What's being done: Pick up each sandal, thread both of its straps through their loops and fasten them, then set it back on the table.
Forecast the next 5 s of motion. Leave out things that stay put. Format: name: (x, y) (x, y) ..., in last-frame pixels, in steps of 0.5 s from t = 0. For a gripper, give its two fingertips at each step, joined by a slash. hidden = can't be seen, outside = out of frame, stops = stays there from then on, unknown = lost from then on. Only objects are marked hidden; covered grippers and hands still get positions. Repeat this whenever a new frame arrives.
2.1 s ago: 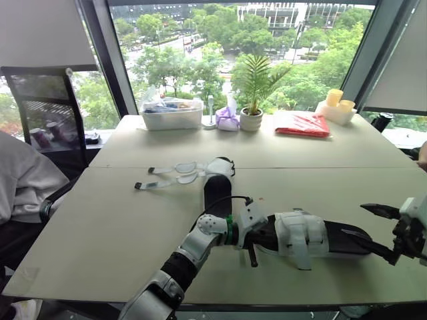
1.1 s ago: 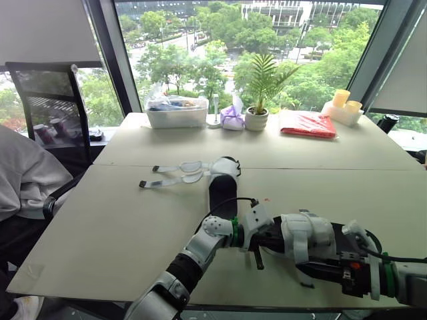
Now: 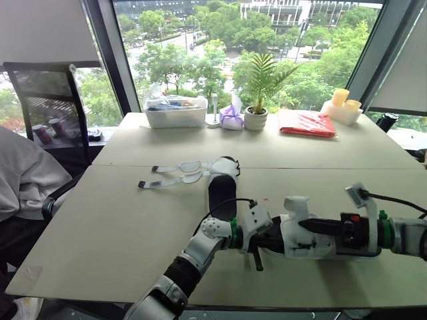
right gripper: (298, 223)/(300, 221) (296, 226)/(298, 224) (295, 227)/(297, 225) (294, 225)/(296, 223) (294, 222)/(296, 220) (295, 227)/(297, 225) (296, 234)/(298, 232) (292, 239)/(295, 231) (287, 236)/(289, 232) (286, 230)/(288, 228) (288, 228)/(290, 226)

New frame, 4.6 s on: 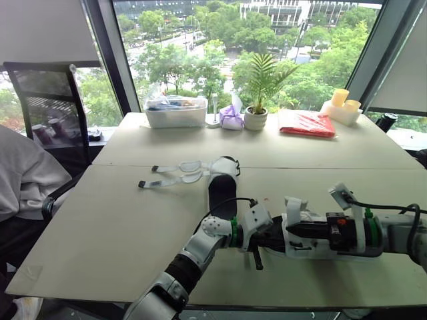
right gripper: (286, 229)/(288, 227) (289, 227)/(291, 225) (291, 228)/(293, 226) (293, 230)/(295, 228) (292, 236)/(294, 234) (292, 250)/(294, 247) (318, 257)/(325, 248) (314, 263)/(322, 251) (307, 259)/(312, 251) (305, 263)/(308, 258) (302, 267)/(307, 261)

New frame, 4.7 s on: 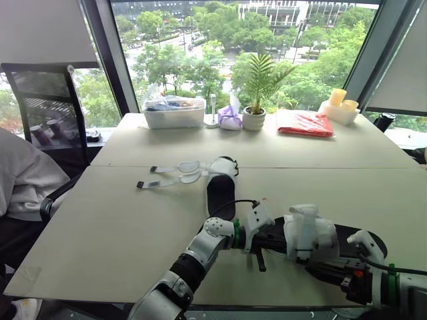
right gripper: (304, 268)/(307, 263) (300, 267)/(306, 260) (295, 266)/(306, 256) (294, 259)/(300, 253) (291, 266)/(295, 262) (292, 271)/(304, 262) (292, 262)/(305, 252) (289, 257)/(296, 251) (290, 272)/(293, 269) (289, 272)/(293, 269) (288, 218)/(291, 216)

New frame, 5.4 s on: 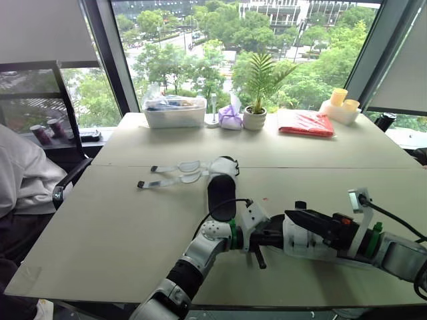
white sandal with black footbed: (322, 241) (322, 241) (322, 241) (320, 241) (317, 240) (322, 231) (333, 217) (349, 204) (360, 203) stops
white sandal with black footbed: (222, 189) (222, 189) (222, 189) (222, 189) (219, 190) (217, 190) (217, 190) (215, 190) stops
left gripper: (291, 236)/(291, 241) (260, 206)/(261, 208) (249, 213)/(250, 215) (248, 216)/(249, 218) (242, 221)/(243, 223) (238, 221)/(239, 223) (238, 218)/(238, 220) (238, 213)/(238, 215) (235, 202)/(236, 204) (207, 192)/(212, 194) (195, 190)/(207, 193)
right gripper: (284, 212)/(287, 210) (299, 194)/(312, 186) (293, 206)/(295, 203) (294, 203)/(299, 197) (313, 222)/(317, 215) (328, 222)/(330, 217) (332, 200)/(334, 196) (342, 181)/(345, 178) (349, 176)/(354, 174) (340, 183)/(347, 177) (314, 193)/(328, 186)

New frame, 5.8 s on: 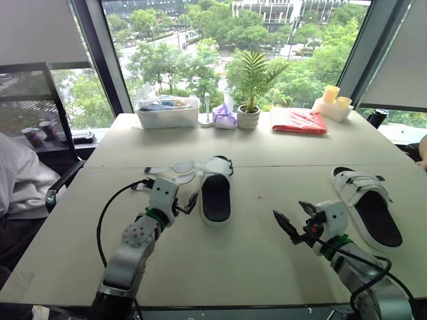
white sandal with black footbed: (216, 190) (217, 190) (220, 194) (227, 203) (234, 212) (238, 217) stops
left gripper: (177, 187)/(198, 191) (202, 169)/(220, 174) (224, 164)/(238, 168) (240, 176)/(249, 180) (256, 189)/(261, 192) (249, 190)/(253, 201) (197, 172)/(209, 187) (159, 163)/(179, 163) (177, 175)/(196, 178) (216, 196)/(230, 208) (246, 209)/(251, 216)
right gripper: (273, 210)/(298, 201) (270, 217)/(294, 205) (272, 223)/(296, 209) (282, 227)/(306, 212) (292, 230)/(316, 216) (295, 230)/(318, 215) (293, 220)/(314, 205) (296, 210)/(309, 201) (293, 210)/(295, 208) (290, 214)/(292, 212) (291, 217)/(293, 215)

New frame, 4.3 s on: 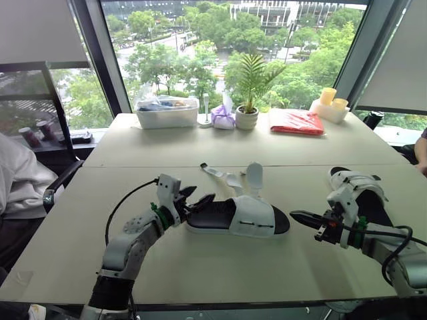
white sandal with black footbed: (238, 217) (239, 217) (241, 217) (244, 223) (247, 228) (248, 231) (248, 231) (248, 231) stops
left gripper: (197, 186)/(216, 194) (239, 207)/(246, 220) (250, 210)/(253, 212) (236, 205)/(245, 211) (222, 200)/(236, 209) (198, 189)/(217, 196) (193, 189)/(212, 196) (195, 189)/(214, 197) (197, 190)/(216, 199) (200, 191)/(219, 200) (202, 187)/(219, 197)
right gripper: (290, 214)/(292, 212) (290, 215)/(293, 213) (293, 219)/(295, 217) (297, 216)/(299, 214) (302, 214)/(304, 212) (302, 216)/(304, 214) (297, 228)/(299, 224) (289, 234)/(291, 230) (284, 235)/(286, 230) (279, 236)/(280, 230) (276, 236)/(278, 229)

